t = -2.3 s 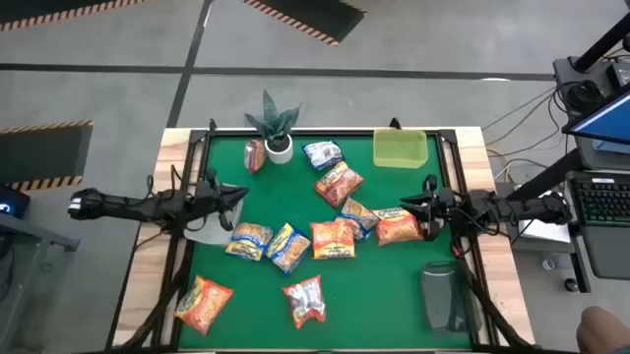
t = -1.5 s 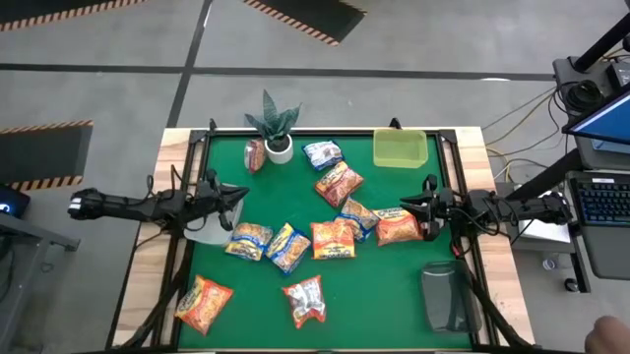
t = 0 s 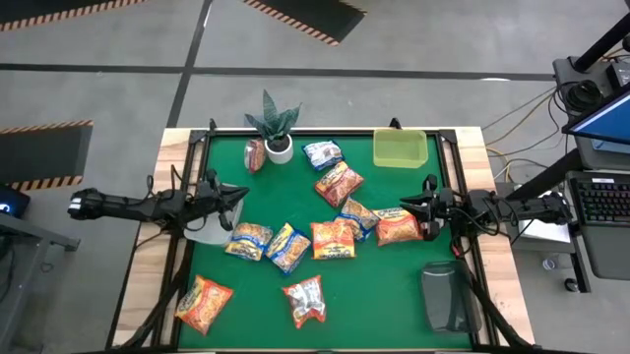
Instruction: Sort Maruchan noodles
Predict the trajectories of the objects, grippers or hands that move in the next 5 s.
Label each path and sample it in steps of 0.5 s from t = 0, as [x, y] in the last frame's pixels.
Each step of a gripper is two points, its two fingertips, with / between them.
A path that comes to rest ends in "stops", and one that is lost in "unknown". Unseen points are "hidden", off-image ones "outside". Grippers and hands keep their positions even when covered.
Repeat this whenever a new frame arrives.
robot's left gripper: [248, 189]/[248, 189] [248, 189]/[248, 189] [248, 189]/[248, 189] [248, 189]/[248, 189] [249, 191]/[249, 191] [241, 180]/[241, 180] [240, 171]/[240, 171] [254, 176]/[254, 176] [297, 192]/[297, 192] [312, 195]/[312, 195] [314, 197]/[314, 197]
robot's right gripper: [395, 208]/[395, 204] [395, 208]/[395, 204] [395, 208]/[395, 204] [395, 207]/[395, 203] [396, 208]/[396, 204] [397, 201]/[396, 198] [390, 191]/[391, 188] [389, 178]/[391, 175] [378, 182]/[379, 179] [368, 177]/[370, 175] [365, 174]/[368, 173]

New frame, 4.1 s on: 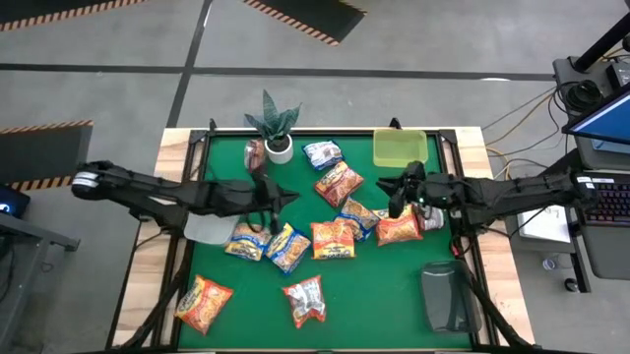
robot's left gripper: [301, 196]/[301, 196] [313, 194]/[313, 194] [315, 197]/[315, 197] [321, 194]/[321, 194] [328, 199]/[328, 199] [326, 192]/[326, 192] [330, 193]/[330, 193] [328, 194]/[328, 194] stops
robot's right gripper: [376, 181]/[378, 178] [367, 176]/[370, 175] [364, 173]/[366, 172] [358, 166]/[361, 164] [357, 164]/[359, 163] [355, 165]/[360, 162] [353, 168]/[360, 165] [357, 177]/[365, 174] [357, 178]/[365, 176] [343, 181]/[350, 179] [338, 184]/[342, 182]

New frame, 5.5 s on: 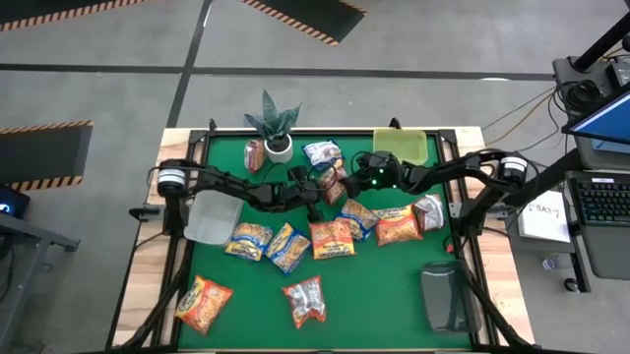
red noodle packet: [333, 181] [364, 161] [395, 141] [420, 126] [421, 130] [421, 135] [421, 136] [421, 136] [417, 138] [416, 143] [416, 144]
robot's left gripper: [322, 188]/[322, 188] [315, 176]/[315, 176] [310, 164]/[310, 164] [309, 166]/[309, 166] [296, 163]/[296, 163] [289, 162]/[289, 162] stops
robot's right gripper: [338, 180]/[338, 180] [343, 171]/[343, 171] [394, 136]/[394, 136] [422, 129]/[422, 129] [420, 132]/[420, 132] [420, 137]/[420, 137] [421, 136]/[421, 136] [421, 139]/[421, 139] [418, 141]/[418, 141] [415, 147]/[416, 146] [411, 145]/[421, 140]

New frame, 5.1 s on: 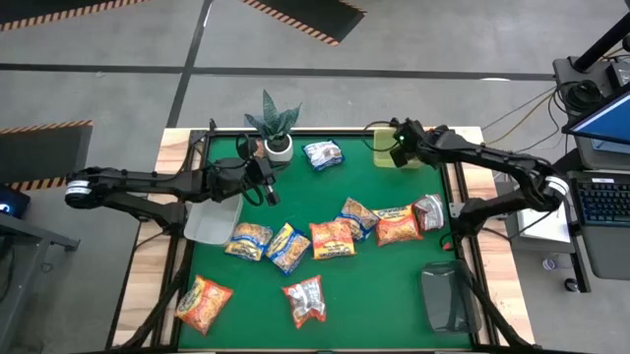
robot's left gripper: [289, 163]/[289, 163] [291, 167]/[291, 167] [291, 170]/[291, 170] [290, 172]/[290, 172] [290, 174]/[290, 174] [288, 177]/[288, 177] [288, 177]/[288, 177] [288, 176]/[288, 176] [289, 176]/[289, 176] [289, 175]/[289, 175] [291, 160]/[291, 160]
robot's right gripper: [410, 145]/[420, 140] [400, 147]/[410, 142] [369, 161]/[377, 154] [342, 186]/[347, 178] [358, 212]/[363, 204] [370, 216]/[376, 209] [363, 214]/[368, 207] [361, 214]/[368, 208] [357, 217]/[363, 212] [357, 218]/[359, 215] [357, 209]/[357, 209]

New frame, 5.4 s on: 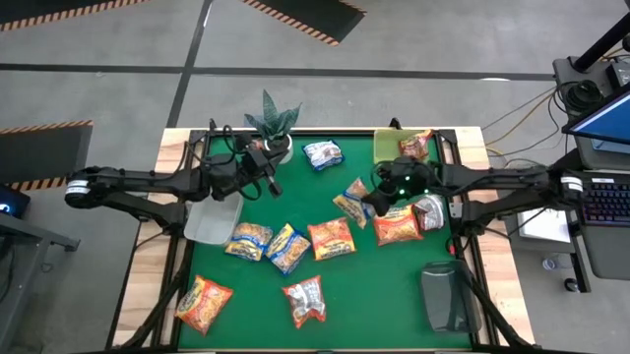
blue noodle packet: [355, 203] [390, 230] [429, 267] [443, 277] stops
robot's left gripper: [288, 150]/[288, 150] [287, 148]/[287, 148] [287, 148]/[287, 148] [287, 148]/[287, 148] [287, 148]/[287, 148] [287, 148]/[287, 148] [287, 148]/[287, 148] [289, 154]/[289, 154] [306, 196]/[306, 196] [316, 223]/[316, 223] [315, 235]/[315, 235]
robot's right gripper: [362, 200]/[362, 200] [392, 217]/[392, 217] [441, 271]/[441, 270] [453, 279]/[453, 279] [446, 272]/[446, 272] [440, 270]/[440, 270] [444, 272]/[443, 266] [418, 249]/[419, 245] [379, 239]/[379, 239] [353, 222]/[353, 222] [353, 209]/[353, 209]

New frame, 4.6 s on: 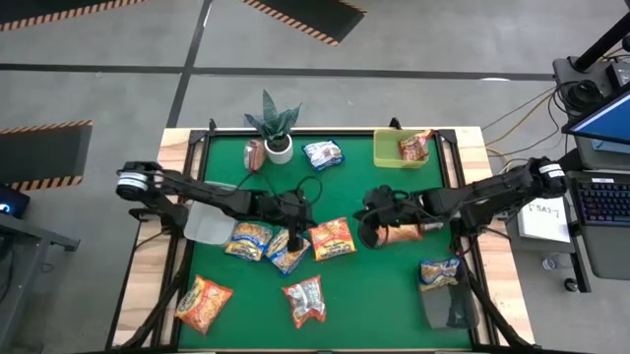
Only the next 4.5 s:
orange noodle packet: [332, 239] [331, 239] [330, 237] [330, 237] [327, 238] [322, 237] [318, 224] [317, 217] stops
robot's left gripper: [316, 226]/[316, 226] [315, 235]/[315, 235] [312, 238]/[312, 238] [312, 237]/[312, 237] [313, 235]/[313, 235] [311, 227]/[311, 227] [309, 212]/[309, 214] [313, 202]/[318, 218] [316, 206]/[320, 221] [315, 213]/[316, 216]
robot's right gripper: [353, 216]/[353, 216] [353, 209]/[353, 209] [355, 225]/[362, 219] [344, 234]/[354, 227] [326, 241]/[334, 235] [328, 238]/[329, 235] [325, 219]/[326, 217] stops

